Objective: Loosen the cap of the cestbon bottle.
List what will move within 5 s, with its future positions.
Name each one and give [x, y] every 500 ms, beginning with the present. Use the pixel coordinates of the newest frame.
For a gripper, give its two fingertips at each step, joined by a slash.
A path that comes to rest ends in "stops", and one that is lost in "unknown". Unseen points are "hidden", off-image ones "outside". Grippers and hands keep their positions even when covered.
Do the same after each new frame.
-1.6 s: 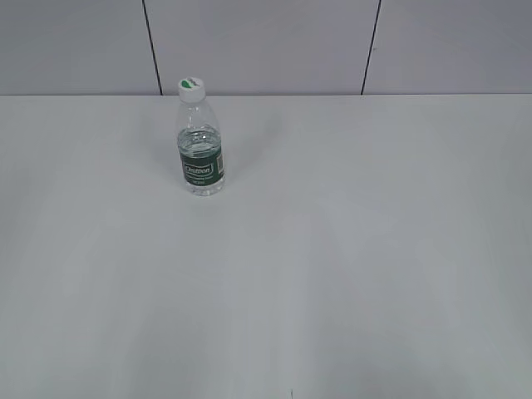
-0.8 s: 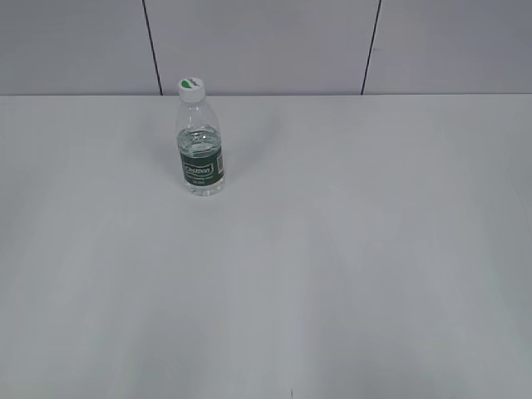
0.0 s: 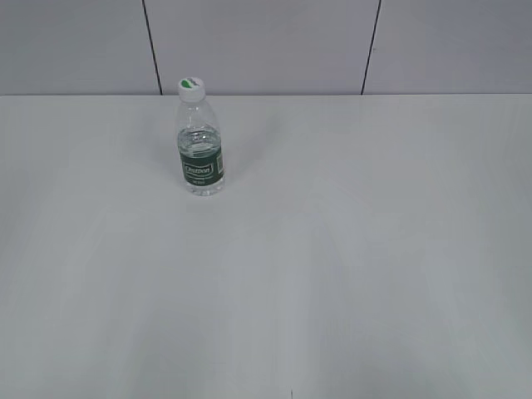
robot's left gripper: outside outside outside outside outside outside outside outside [23, 76]/[42, 81] [62, 79]/[79, 84] [128, 95]/[140, 101]

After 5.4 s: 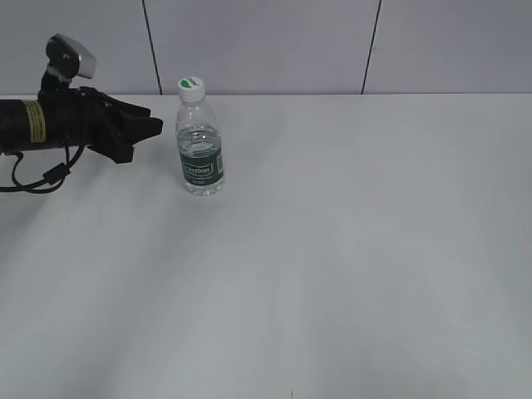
clear water bottle with green label and white cap: [199, 141] [199, 141] [199, 141] [199, 141] [199, 141] [199, 141] [199, 141] [199, 141] [200, 144] [201, 146] [219, 153]
robot's left gripper: [154, 118]/[163, 126] [153, 122]/[161, 130] [150, 131]/[169, 148] [165, 165]/[181, 180] [176, 161]/[190, 176] [191, 148]/[205, 166] [202, 157]/[215, 175] [218, 156]/[228, 176] [225, 159]/[233, 178] [227, 163]/[232, 178] [234, 166]/[239, 182]

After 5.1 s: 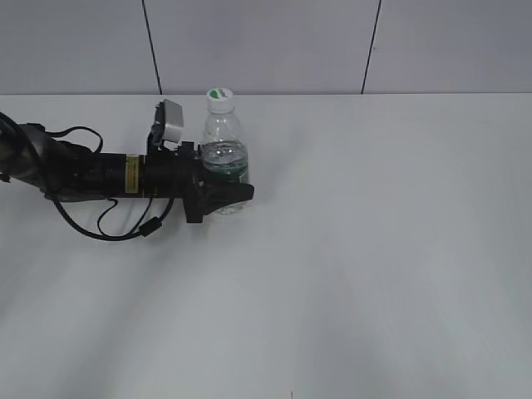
clear water bottle with green label and white cap: [224, 155] [253, 164] [258, 166] stops
robot's left gripper: [246, 172]/[251, 189] [282, 187]/[285, 206] stops
robot's right gripper: outside outside outside [392, 50]/[428, 62] [290, 71]/[322, 81] [267, 80]/[299, 91] [254, 89]/[287, 99] [243, 109]/[276, 117] [244, 111]/[276, 118] [245, 117]/[278, 122] [248, 118]/[273, 122]

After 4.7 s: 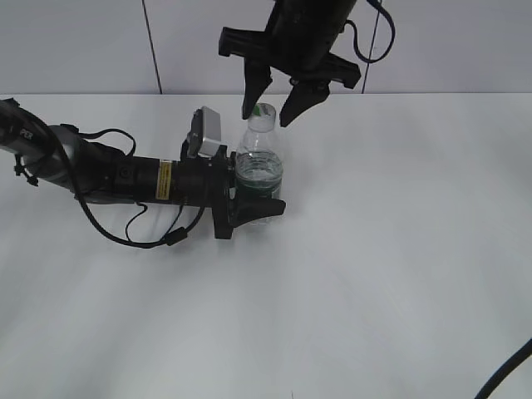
robot's right gripper: [245, 117]/[277, 123] [248, 118]/[273, 122] [250, 121]/[271, 117] [252, 123]/[268, 114] [255, 126]/[264, 112] [262, 128]/[263, 110] [267, 130]/[259, 111] [270, 130]/[255, 111] [270, 131]/[255, 110] [266, 135]/[251, 107] [257, 129]/[252, 103]

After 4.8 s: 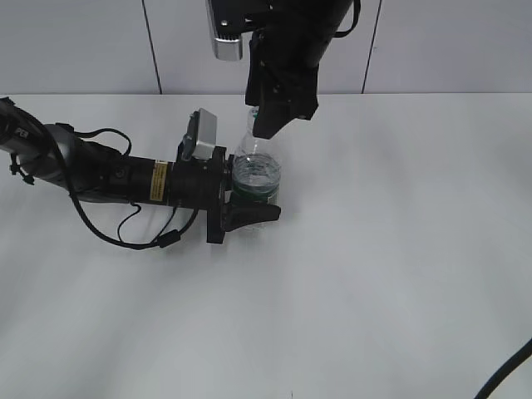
robot's right gripper: [261, 135]/[251, 108] [242, 109]/[247, 85] [232, 96]/[264, 95] [253, 93]/[289, 97] [247, 101]/[283, 107] [246, 113]/[281, 118] [242, 115]/[277, 121] [245, 117]/[271, 122] [249, 120]/[272, 119] [254, 125]/[266, 114] [258, 127]/[263, 111]

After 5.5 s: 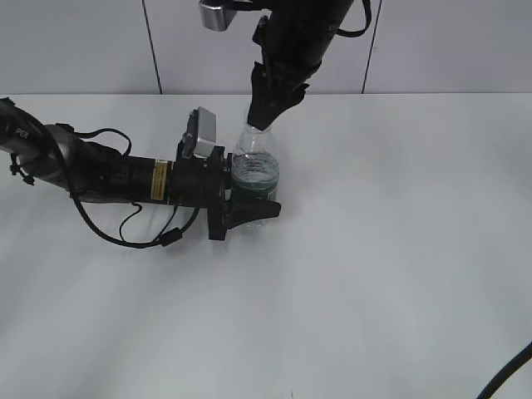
robot's right gripper: [259, 126]/[262, 110] [261, 128]/[264, 109] [254, 130]/[260, 105] [261, 105]/[280, 81] [246, 70]/[288, 73] [241, 78]/[284, 87] [236, 102]/[277, 111] [231, 108]/[272, 117] [234, 116]/[275, 124] [236, 108]/[278, 116] [240, 109]/[272, 115]

